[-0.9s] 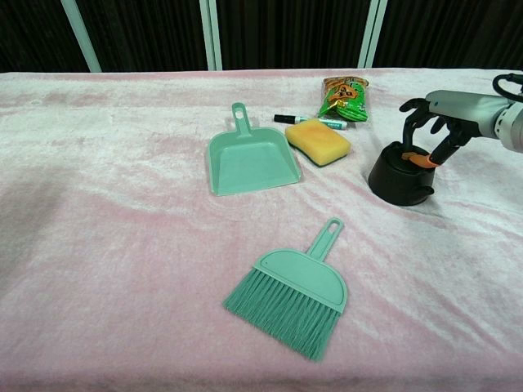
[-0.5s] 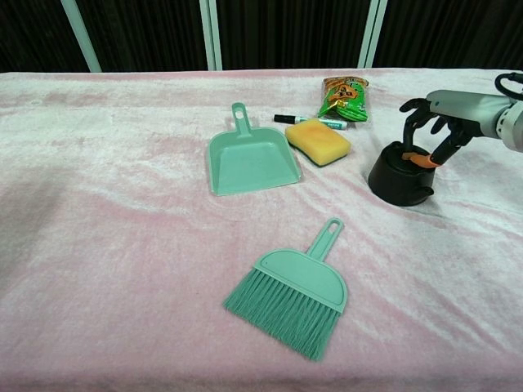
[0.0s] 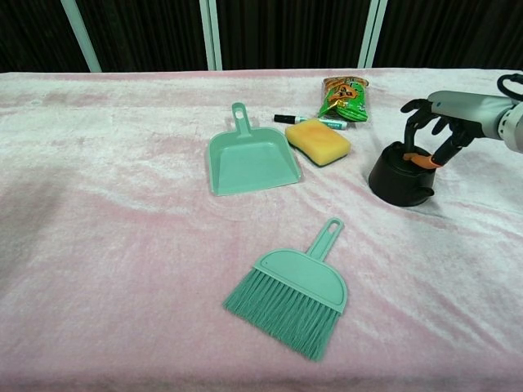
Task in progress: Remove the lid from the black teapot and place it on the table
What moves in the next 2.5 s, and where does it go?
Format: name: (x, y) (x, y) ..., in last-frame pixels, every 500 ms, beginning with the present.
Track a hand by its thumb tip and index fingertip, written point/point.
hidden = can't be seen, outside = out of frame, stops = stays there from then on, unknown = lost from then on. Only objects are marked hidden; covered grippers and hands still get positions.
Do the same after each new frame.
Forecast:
black teapot lid: (408, 160) (405, 156) (433, 124) (485, 141) (485, 176) (485, 185)
robot hand: (413, 159)/(409, 152) (410, 152)/(406, 146) (441, 120)/(436, 113) (493, 137)/(487, 131) (493, 173)/(487, 164) (490, 188)/(476, 133)

